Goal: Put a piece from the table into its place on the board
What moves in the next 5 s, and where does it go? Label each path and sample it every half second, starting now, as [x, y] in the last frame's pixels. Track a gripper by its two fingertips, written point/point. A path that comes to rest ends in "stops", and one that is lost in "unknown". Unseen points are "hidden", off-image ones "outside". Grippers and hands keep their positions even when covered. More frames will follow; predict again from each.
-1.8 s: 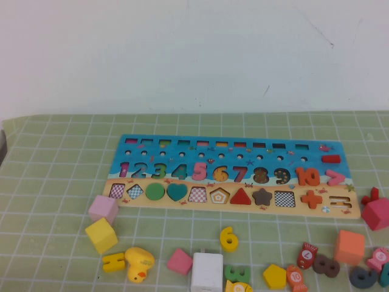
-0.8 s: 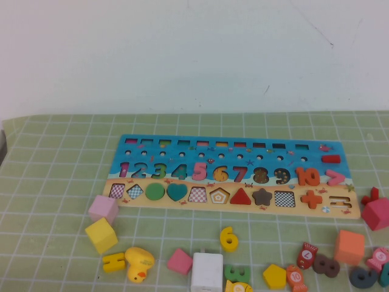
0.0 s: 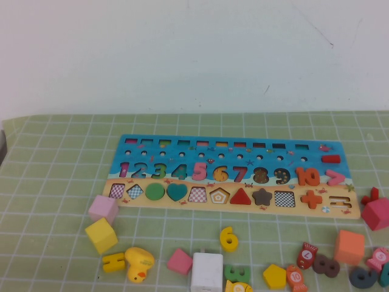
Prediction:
robot's left gripper: outside outside outside [103, 148]/[103, 148] [194, 207]/[195, 207] [223, 213]/[247, 220] [220, 218]/[244, 224] [221, 221]/[246, 227] [226, 223]/[247, 227] [224, 224]/[245, 229] [220, 227]/[237, 232]

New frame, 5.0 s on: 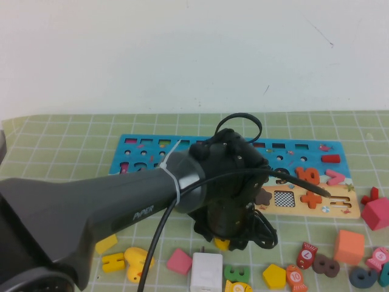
yellow number 6 piece: [223, 238] [218, 169] [220, 167] [220, 168] [219, 170] stops
robot's left gripper: [220, 227]/[237, 232] [212, 159]/[228, 165] [214, 149]/[230, 151] [218, 158]/[234, 161] [217, 156]/[232, 159] [216, 161]/[231, 164] [216, 163]/[231, 166] [213, 162]/[240, 168] [214, 147]/[219, 149] [225, 162]/[225, 162] [216, 154]/[216, 154]

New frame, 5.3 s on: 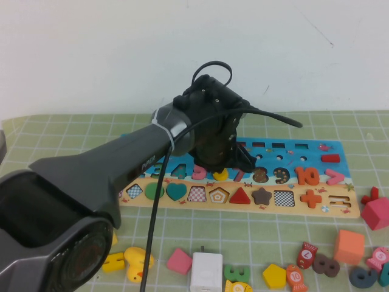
robot's left gripper: [217, 157]/[217, 157] [220, 146]/[220, 146] [237, 159]/[237, 159] [233, 159]/[233, 159] [231, 149]/[231, 149] [212, 124]/[212, 124] outside outside [27, 203]/[27, 203] outside outside

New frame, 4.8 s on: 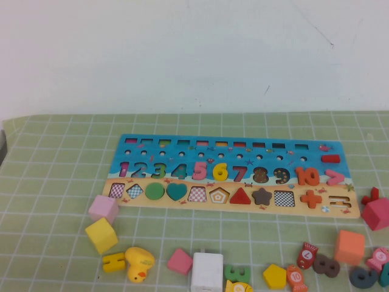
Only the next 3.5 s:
robot's left gripper: outside [0, 288]/[0, 288] outside stops

